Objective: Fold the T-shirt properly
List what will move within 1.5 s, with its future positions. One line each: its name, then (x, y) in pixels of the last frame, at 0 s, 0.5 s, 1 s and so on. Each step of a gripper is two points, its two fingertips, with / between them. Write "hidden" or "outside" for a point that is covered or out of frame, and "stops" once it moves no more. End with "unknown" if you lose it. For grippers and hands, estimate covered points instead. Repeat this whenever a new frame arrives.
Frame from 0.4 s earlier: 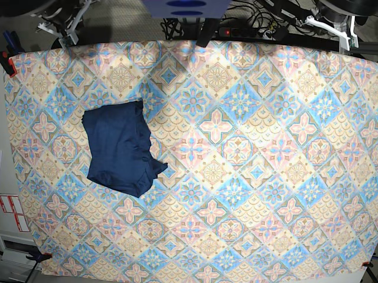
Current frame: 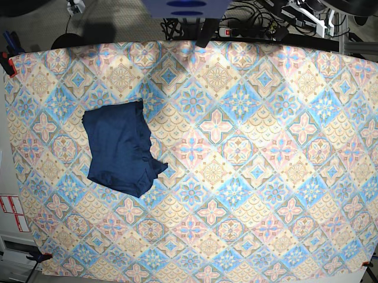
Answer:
robot's left gripper: (292, 9)/(292, 9) outside outside (236, 6)/(236, 6)

